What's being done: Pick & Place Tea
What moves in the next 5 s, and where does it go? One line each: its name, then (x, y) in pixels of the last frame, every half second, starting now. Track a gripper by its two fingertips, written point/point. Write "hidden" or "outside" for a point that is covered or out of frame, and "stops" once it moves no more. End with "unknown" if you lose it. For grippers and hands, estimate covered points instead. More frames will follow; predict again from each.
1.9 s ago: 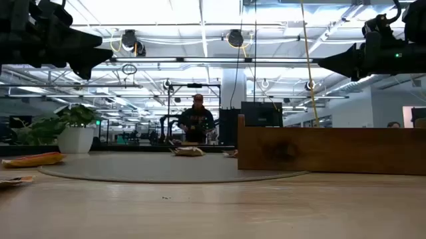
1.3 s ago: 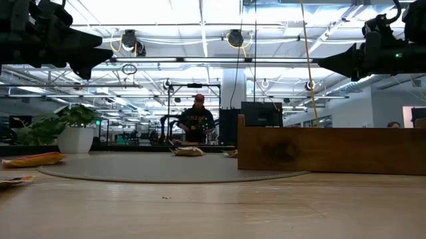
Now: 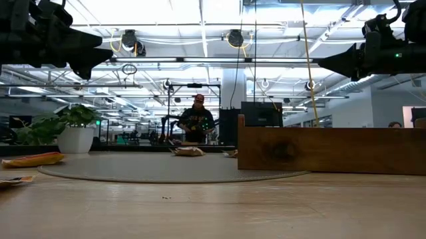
robot's right gripper: (317, 80)/(317, 80) (317, 80)/(317, 80) (317, 80)/(317, 80) (317, 80)/(317, 80) (317, 80)/(317, 80) (317, 80)/(317, 80) (318, 64)/(318, 64) (316, 76)/(316, 77) (324, 133)/(335, 127) (328, 151)/(343, 147) (320, 157)/(336, 155)

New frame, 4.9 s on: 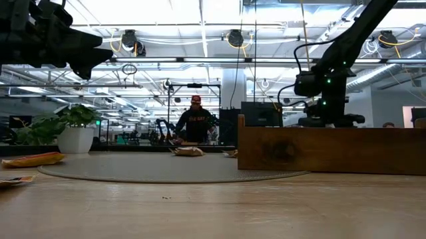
red tea packet: hidden hidden hidden hidden hidden hidden hidden hidden hidden (287, 108) (282, 85)
robot's right gripper: (319, 155)/(335, 153) (327, 159)/(342, 156) (331, 158)/(338, 157) (329, 156)/(331, 156) (326, 142)/(337, 139) (332, 154)/(353, 152) (335, 163)/(353, 158) (335, 163)/(345, 161) (324, 162)/(325, 162) (302, 133)/(302, 133) (286, 111)/(286, 111)

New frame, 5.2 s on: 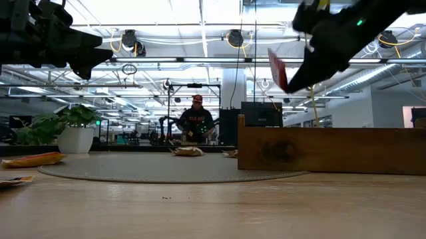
red tea packet: (278, 70) (279, 72) (270, 98) (271, 106) (271, 114) (272, 121) (272, 121) (272, 121) (271, 121) (272, 121) (276, 108)
robot's right gripper: (283, 93)/(283, 93) (281, 119)/(281, 119) (275, 137)/(275, 137) (274, 135)/(274, 135) (270, 128)/(269, 124) (271, 71)/(269, 80) (267, 102)/(267, 108) (257, 106)/(259, 112) (246, 115)/(250, 120) (250, 107)/(250, 107) (263, 92)/(263, 92)

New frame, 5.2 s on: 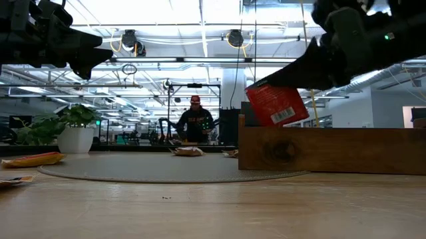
red tea packet: (277, 104) (274, 107) (267, 118) (266, 126) (270, 135) (271, 138) (271, 138) (269, 138) (264, 136) (264, 131) (272, 130)
robot's right gripper: (269, 86)/(269, 86) (265, 93)/(265, 93) (258, 106)/(258, 106) (258, 106)/(261, 106) (263, 58)/(266, 60) (274, 80)/(271, 80) (270, 129)/(263, 124) (269, 133)/(268, 133) (260, 124)/(260, 124) (261, 120)/(261, 120) (273, 119)/(273, 119)

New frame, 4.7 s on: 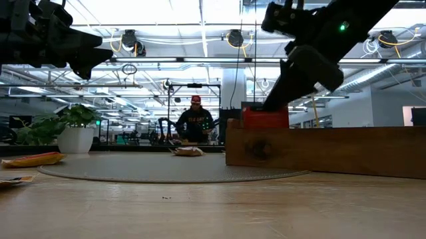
red tea packet: (266, 127) (277, 132) (270, 129) (272, 129) (264, 141) (264, 141) (267, 132) (269, 123) (275, 137) (272, 134) (270, 131)
robot's right gripper: (263, 113)/(263, 113) (275, 121)/(275, 121) (267, 114)/(267, 113) (263, 98)/(267, 95) (265, 126)/(265, 124) (266, 136)/(266, 134) (264, 117)/(264, 117) (272, 107)/(272, 107) (280, 126)/(280, 126) (276, 119)/(276, 119) (275, 118)/(275, 118)

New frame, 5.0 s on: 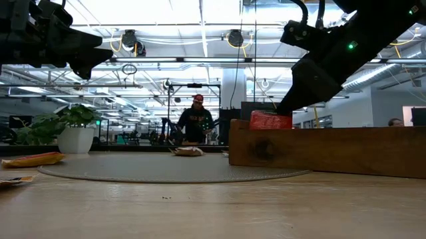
red tea packet: (270, 131) (274, 136) (274, 136) (274, 136) (304, 136) (304, 136) (304, 136) (296, 136) (280, 136) stops
wooden box: (329, 149) (329, 149) (329, 149) (329, 149) (356, 149) (356, 149) (356, 149) (349, 149) (337, 149) stops
robot's right gripper: (275, 118)/(275, 118) (274, 118)/(276, 117) (272, 37)/(269, 47) outside outside outside outside outside outside (329, 68)/(332, 68) (273, 61)/(275, 64)

